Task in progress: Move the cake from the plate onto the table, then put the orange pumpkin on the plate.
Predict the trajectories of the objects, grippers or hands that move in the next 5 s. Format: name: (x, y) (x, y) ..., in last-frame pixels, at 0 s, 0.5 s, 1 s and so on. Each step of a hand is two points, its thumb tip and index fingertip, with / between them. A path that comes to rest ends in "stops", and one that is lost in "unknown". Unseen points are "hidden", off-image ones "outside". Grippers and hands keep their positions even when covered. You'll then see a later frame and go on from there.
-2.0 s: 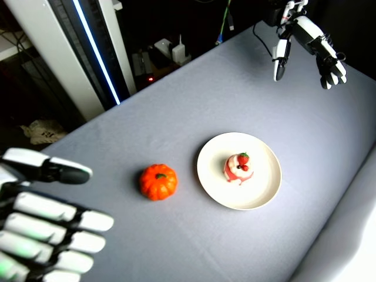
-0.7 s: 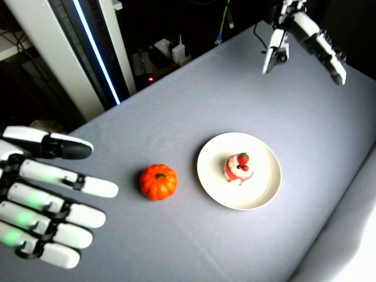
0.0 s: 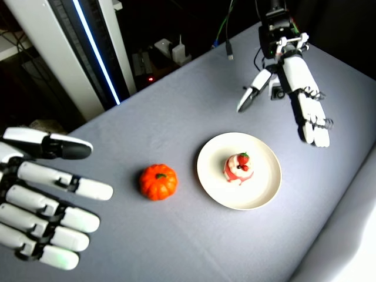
small strawberry cake: (239, 169) (239, 169) (239, 169) (239, 169) (237, 172) (237, 174) (238, 174) (240, 167) (258, 153) (280, 132) (286, 118)
left robot hand: (89, 150)/(110, 193) (92, 152)/(115, 195) (94, 152)/(121, 192) (100, 153)/(133, 186) (102, 153)/(135, 186) (105, 149)/(139, 182) (106, 149)/(140, 182) (105, 151)/(140, 183) (106, 150)/(142, 182) (108, 148)/(143, 182) (108, 148)/(144, 180)
right robot hand: (240, 110)/(309, 142) (235, 137)/(288, 177) (236, 147)/(271, 187) (237, 152)/(260, 197) (231, 156)/(252, 202) (231, 158)/(250, 200) (230, 161)/(249, 196) (234, 156)/(250, 184) (252, 141)/(266, 167) (270, 122)/(290, 146) (275, 111)/(294, 132)

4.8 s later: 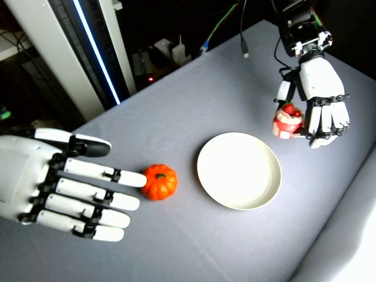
small strawberry cake: (288, 121) (282, 114) (279, 108) stops
left robot hand: (109, 148)/(145, 181) (107, 147)/(143, 179) (107, 147)/(142, 180) (107, 146)/(143, 179) (108, 146)/(144, 181) (108, 145)/(145, 184) (113, 148)/(152, 188) (135, 165)/(176, 194) (142, 173)/(179, 196) (150, 168)/(191, 183) (149, 164)/(188, 182)
right robot hand: (277, 113)/(297, 136) (272, 109)/(289, 127) (268, 104)/(285, 120) (263, 102)/(300, 126) (271, 86)/(325, 103) (283, 66)/(351, 73) (293, 50)/(367, 47) (292, 48)/(350, 42) (290, 47)/(349, 42) (290, 50)/(349, 44) (288, 51)/(355, 48)

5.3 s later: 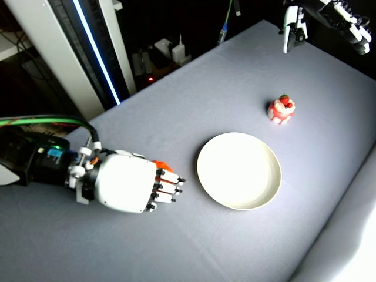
left robot hand: (147, 163)/(182, 183) (147, 166)/(184, 187) (186, 155)/(220, 167) (220, 147)/(251, 151) (233, 149)/(263, 152) (239, 152)/(269, 154) (242, 155)/(271, 158) (244, 157)/(274, 161) (244, 162)/(275, 167) (242, 159)/(274, 166) (234, 145)/(290, 153)
right robot hand: (286, 52)/(363, 52) (288, 52)/(360, 55) (286, 57)/(358, 60) (282, 63)/(355, 66) (273, 70)/(348, 76) (270, 73)/(347, 79) (272, 73)/(349, 78) (273, 73)/(352, 76) (271, 75)/(347, 80) (275, 75)/(349, 79) (271, 72)/(326, 75)

